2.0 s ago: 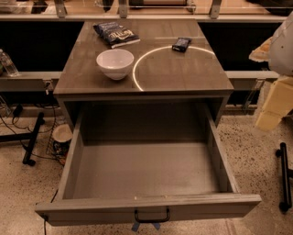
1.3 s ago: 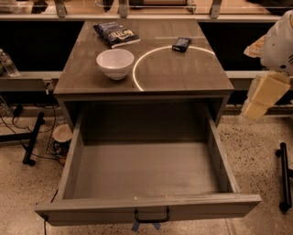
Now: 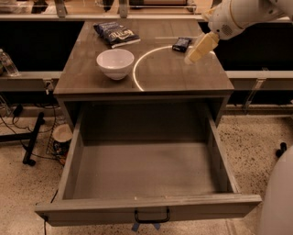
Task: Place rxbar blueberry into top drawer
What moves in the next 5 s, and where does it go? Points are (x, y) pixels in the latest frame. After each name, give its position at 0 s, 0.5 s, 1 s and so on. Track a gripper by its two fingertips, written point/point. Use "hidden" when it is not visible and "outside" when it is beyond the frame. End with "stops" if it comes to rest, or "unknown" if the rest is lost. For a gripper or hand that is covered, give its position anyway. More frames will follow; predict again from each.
dark blue rxbar snack bar: (182, 45) (182, 45) (182, 45) (182, 45) (182, 45) (182, 45) (182, 45) (182, 46) (180, 48) (181, 47) (181, 51)
robot gripper with yellow fingers: (187, 61)/(202, 15) (179, 58)/(200, 20) (172, 53)/(197, 24) (166, 47)/(193, 28) (166, 46)/(189, 33) (169, 47)/(185, 37) (174, 45)/(180, 39) (174, 45)/(178, 41) (171, 50)/(175, 46) (175, 45)/(176, 41) (177, 50)/(178, 46)

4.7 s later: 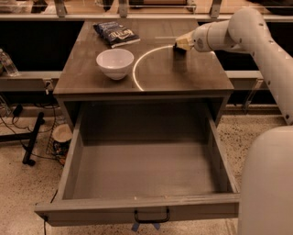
dark blue rxbar snack bar: (181, 46) (181, 54) (182, 62) (182, 67) (182, 67) (182, 67) (182, 67) (182, 67) (183, 66) stops
robot gripper with yellow fingers: (176, 44)/(177, 40) (177, 53)/(178, 49) (178, 62)/(179, 57) (177, 71)/(179, 67) (174, 68)/(176, 64) (171, 62)/(179, 53) (167, 61)/(193, 39) (171, 67)/(197, 42) (173, 67)/(191, 48) (175, 65)/(184, 54) (177, 63)/(184, 56)

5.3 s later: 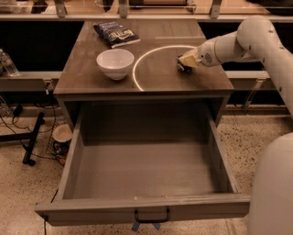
dark blue rxbar snack bar: (185, 64) (185, 64) (185, 64) (184, 65) (184, 65) (181, 69) (181, 69) (181, 69) (181, 69) (179, 70) (184, 67)
robot gripper with yellow fingers: (179, 60)/(184, 56) (179, 60)/(184, 56) (179, 61)/(184, 56) (178, 62)/(184, 55) (177, 62)/(184, 55) (171, 70)/(195, 47) (170, 70)/(196, 45) (172, 75)/(194, 50) (172, 77)/(190, 56) (171, 76)/(184, 60) (178, 70)/(186, 60)

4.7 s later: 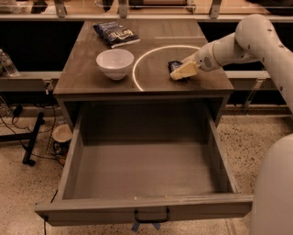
dark blue rxbar snack bar: (178, 71) (187, 65) (195, 60) (202, 56) (208, 53) (212, 60) (206, 88) (196, 118) (188, 133) (182, 141) (176, 148)
robot gripper with yellow fingers: (171, 76)/(182, 62) (182, 67)/(187, 59) (192, 59)/(193, 55) (201, 55)/(201, 51) (210, 52)/(210, 47) (216, 58)/(216, 52) (210, 87)/(210, 81) (200, 117)/(200, 112) (190, 133)/(191, 128) (182, 142)/(183, 137) (175, 151)/(176, 146)

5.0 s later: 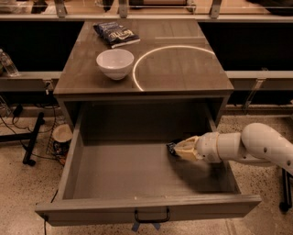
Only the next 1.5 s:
robot gripper with yellow fingers: (175, 151)/(176, 146) (169, 152)/(179, 130) (178, 149)/(199, 108) (210, 134)/(231, 96)

